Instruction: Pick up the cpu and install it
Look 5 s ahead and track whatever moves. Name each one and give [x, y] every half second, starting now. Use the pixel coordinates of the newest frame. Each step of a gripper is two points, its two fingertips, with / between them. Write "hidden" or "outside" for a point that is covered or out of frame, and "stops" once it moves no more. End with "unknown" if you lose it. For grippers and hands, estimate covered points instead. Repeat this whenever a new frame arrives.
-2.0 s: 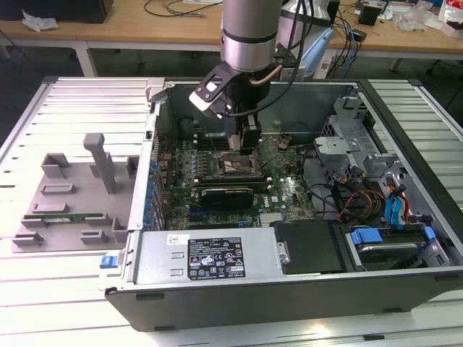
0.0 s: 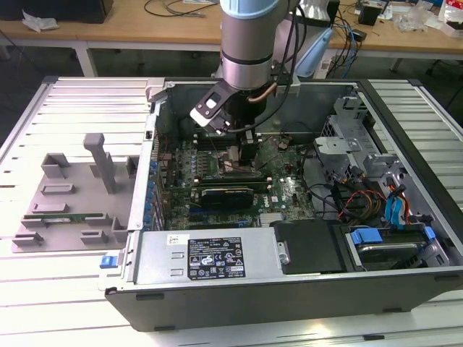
gripper: [244, 164]/[240, 149] [243, 166]/[239, 151] [243, 168]/[239, 153] [242, 170]/[238, 154] [241, 170]/[237, 155] [240, 171]/[237, 156] stops

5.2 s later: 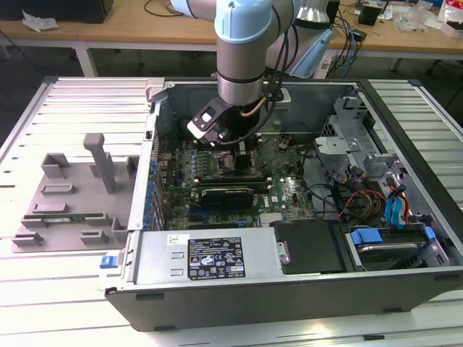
gripper: [239, 173]/[236, 158] [238, 173]/[236, 158] [238, 174]/[236, 158] [239, 175]/[236, 157] [238, 173]/[236, 155] [239, 172]/[237, 154] [240, 168]/[237, 150] [239, 164]/[238, 154] stops

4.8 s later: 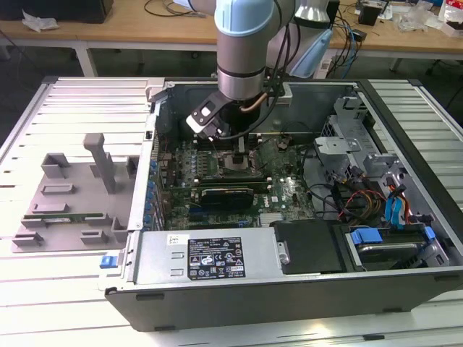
gripper: [238, 161]/[237, 161] [237, 162]/[237, 162] [237, 163]/[237, 163] [238, 159]/[238, 159] [239, 150]/[239, 150] [239, 149]/[239, 148] stops

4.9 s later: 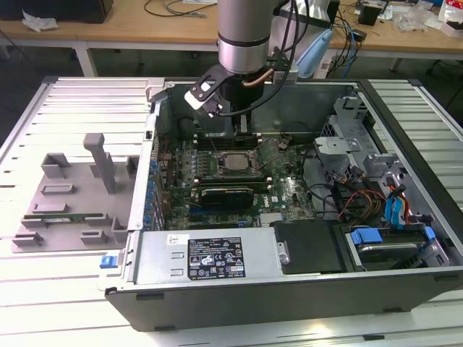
gripper: [239, 146]/[239, 146] [239, 142]/[239, 142] [240, 139]/[240, 139] [241, 137]/[241, 137] [247, 137]/[247, 137] [253, 137]/[253, 137] [261, 137]/[261, 136] [269, 136]/[269, 136] [277, 137]/[277, 137] [285, 140]/[285, 139] [289, 141]/[289, 141]

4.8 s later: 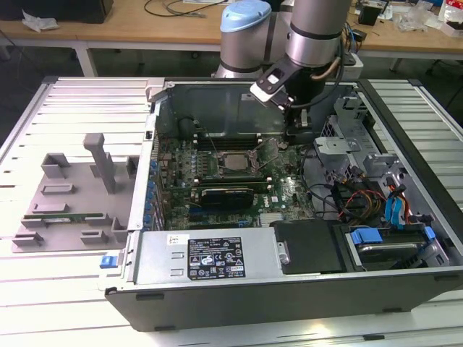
metal CPU socket retention frame: [267, 153] [267, 153] [267, 153] [267, 153] [263, 152] [260, 152] [256, 152] [252, 153] [248, 155] [244, 157] [240, 160]
gripper: [287, 141]/[287, 140] [289, 143]/[289, 143] [287, 148]/[287, 147] [286, 150]/[286, 150] [284, 150]/[284, 149] [280, 149]/[280, 149] [271, 150]/[271, 149] [262, 150]/[262, 149] [254, 150]/[254, 150] stops

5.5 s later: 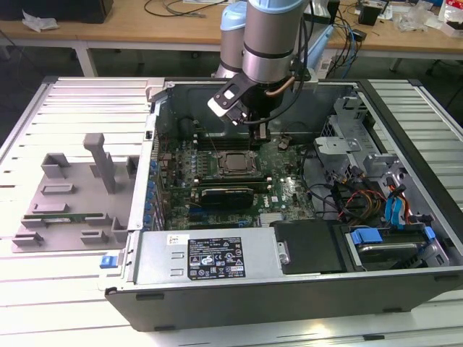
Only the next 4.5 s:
gripper: [253, 150]/[253, 150] [250, 150]/[250, 150] [243, 152]/[243, 152] [238, 155]/[238, 155] stops

